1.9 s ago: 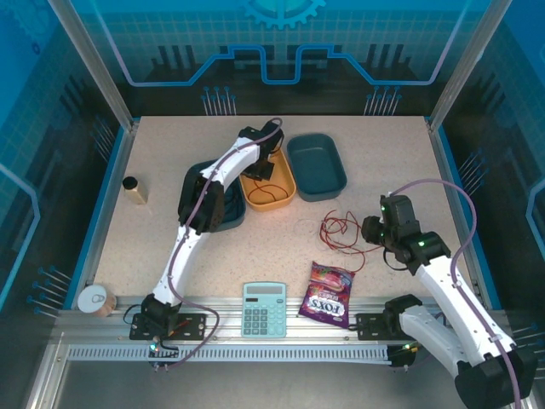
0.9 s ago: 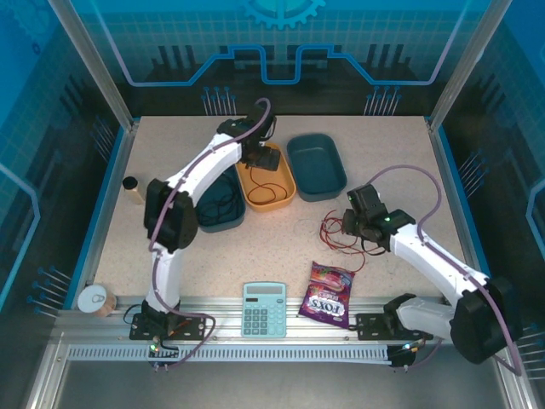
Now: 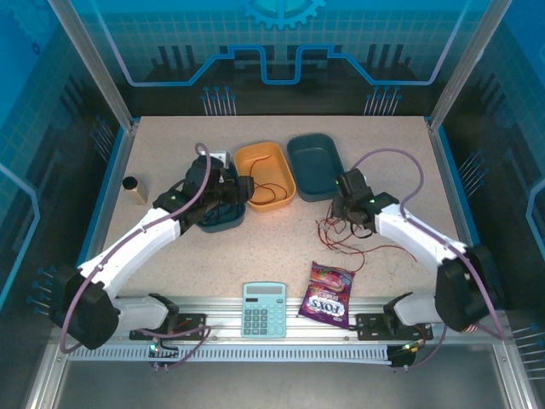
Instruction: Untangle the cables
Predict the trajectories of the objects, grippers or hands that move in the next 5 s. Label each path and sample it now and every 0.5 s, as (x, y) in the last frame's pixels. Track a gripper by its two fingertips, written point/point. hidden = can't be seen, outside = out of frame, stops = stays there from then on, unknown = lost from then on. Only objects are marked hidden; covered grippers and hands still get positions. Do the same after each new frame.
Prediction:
red cable: (334, 227) (343, 187) (319, 164) (294, 171) (269, 177) (263, 180) stops
robot's left gripper: (217, 183)/(248, 183) (236, 176)/(262, 180) (232, 183)/(258, 187) (205, 190)/(232, 191) (200, 199)/(227, 198) (198, 201)/(226, 200) (198, 202)/(226, 201) (203, 203)/(231, 202) (213, 202)/(240, 200) (217, 203)/(243, 201) (217, 203)/(243, 201)
robot's right gripper: (343, 207)/(344, 207) (347, 171)/(348, 170) (329, 141)/(329, 141) (278, 138)/(279, 138) (258, 147)/(258, 147) (263, 172)/(266, 170) (266, 172)/(275, 166) (309, 186)/(323, 181) (343, 221)/(357, 220) (335, 225)/(346, 225) (341, 227)/(342, 227)

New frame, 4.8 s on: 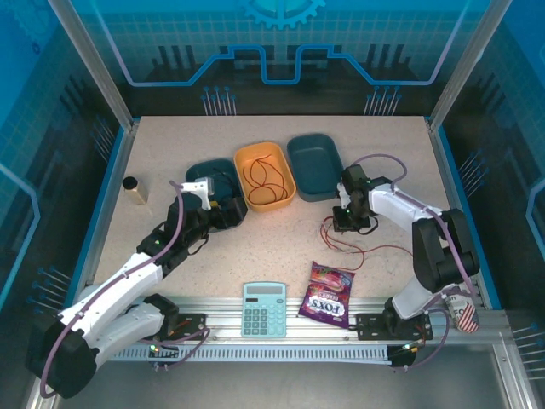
red cable: (341, 243) (342, 227) (342, 211) (342, 190) (342, 169) (324, 159) (294, 158) (264, 157) (265, 165) (267, 172) (267, 176)
robot's left gripper: (217, 203)/(243, 201) (217, 203)/(243, 201) (217, 203)/(243, 200) (217, 203)/(242, 200) (217, 203)/(242, 200) (214, 201)/(240, 198) (207, 203)/(233, 200) (206, 205)/(232, 201) (206, 206)/(232, 203) stops
robot's right gripper: (338, 229)/(342, 229) (351, 207)/(353, 207) (359, 185)/(360, 185) (372, 156)/(373, 156) (372, 138)/(373, 138) (344, 127)/(345, 127) (301, 114)/(302, 114) (271, 126)/(271, 125) (272, 136)/(273, 136) (271, 147)/(271, 147) (274, 157)/(275, 157)

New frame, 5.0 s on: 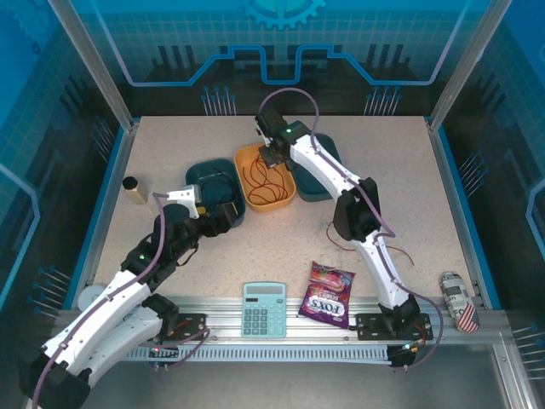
red cable: (363, 239) (363, 239) (363, 239) (363, 239) (363, 239) (363, 239) (363, 239) (363, 239) (364, 239) (363, 234) (362, 224)
robot's right gripper: (274, 157)/(275, 157) (268, 168)/(272, 166) (264, 169)/(274, 163) (285, 175)/(297, 170) (356, 206)/(368, 207) (382, 240)/(393, 246) (376, 242)/(385, 248) (373, 245)/(381, 251) (373, 244)/(380, 249) (375, 237)/(378, 239) (380, 217)/(380, 218)

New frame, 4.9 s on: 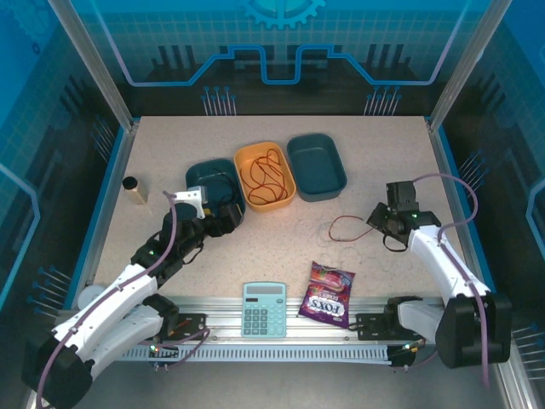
red cable: (362, 226) (363, 210) (362, 196) (355, 188) (350, 182) (347, 187) (350, 190) (374, 194) (413, 183) (360, 170) (316, 162)
thin white cable: (317, 227) (325, 225) (329, 223) (320, 219) (314, 213) (310, 219) (310, 221) (293, 232) (284, 240) (280, 236) (276, 232)
robot's left gripper: (210, 211)/(236, 208) (210, 212)/(236, 208) (212, 212)/(238, 209) (224, 212)/(248, 211) (262, 215)/(279, 227) (299, 220)/(307, 232) (305, 225)/(305, 225) (288, 239)/(288, 240) (282, 240)/(283, 240) (278, 235)/(284, 238) (280, 235)/(280, 236)
robot's right gripper: (379, 220)/(379, 221) (380, 193)/(381, 193) (368, 178)/(369, 178) (359, 171)/(359, 171) (356, 164)/(356, 164) (352, 168)/(352, 168) (358, 170)/(359, 170) (395, 168)/(396, 168) (431, 166)/(431, 166) (391, 157)/(392, 157) (309, 125)/(310, 125)

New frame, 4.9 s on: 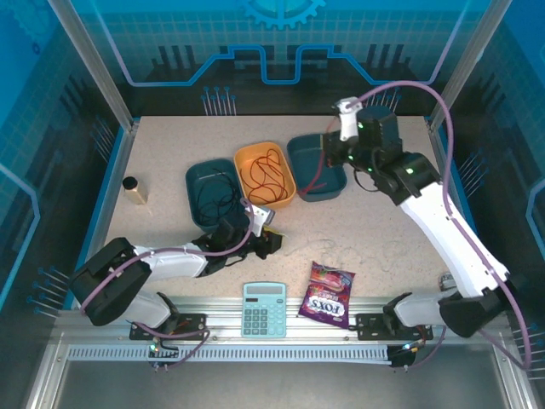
red cable: (322, 161) (299, 164) (277, 167) (264, 171) (266, 176) stops
thin white cable: (278, 233) (270, 228) (263, 223) (258, 218) (256, 216) (256, 216) (256, 216) (257, 215) stops
robot's left gripper: (279, 235)/(283, 238) (269, 230)/(270, 230) (254, 228)/(254, 228) (250, 219)/(250, 219) (249, 219)/(249, 219) (249, 219)/(249, 219) (249, 219)/(249, 219) (249, 219)/(250, 219) (253, 215)/(253, 215) stops
robot's right gripper: (326, 137)/(326, 137) (281, 112)/(281, 112) (257, 121)/(258, 120) (259, 146)/(259, 146) (269, 165)/(269, 165) (275, 175)/(275, 175) (269, 178)/(274, 173) (270, 157)/(279, 151) (286, 166)/(296, 161) (268, 171)/(277, 166) (263, 178)/(273, 173)

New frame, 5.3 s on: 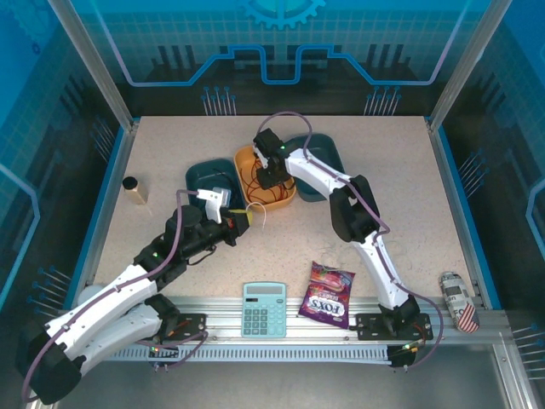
thin white cable: (257, 210) (257, 210) (261, 201) (286, 167) (313, 142) (321, 150) (322, 159) (321, 164) stops
robot's left gripper: (251, 214)/(251, 214) (251, 214)/(251, 214) (254, 204)/(255, 204) (271, 161)/(272, 161) (303, 126)/(304, 126) (316, 138)/(316, 138) (314, 156)/(314, 156) (303, 160)/(303, 160) (296, 160)/(296, 160) (296, 159)/(303, 159) (298, 148)/(318, 147)
robot's right gripper: (265, 184)/(275, 180) (258, 187)/(267, 184) (276, 158)/(288, 153) (336, 181)/(361, 178) (366, 191)/(400, 197) (373, 201)/(406, 210) (376, 207)/(409, 217) (376, 208)/(408, 217) (376, 207)/(408, 216) (379, 216)/(412, 226) (385, 228)/(416, 239)

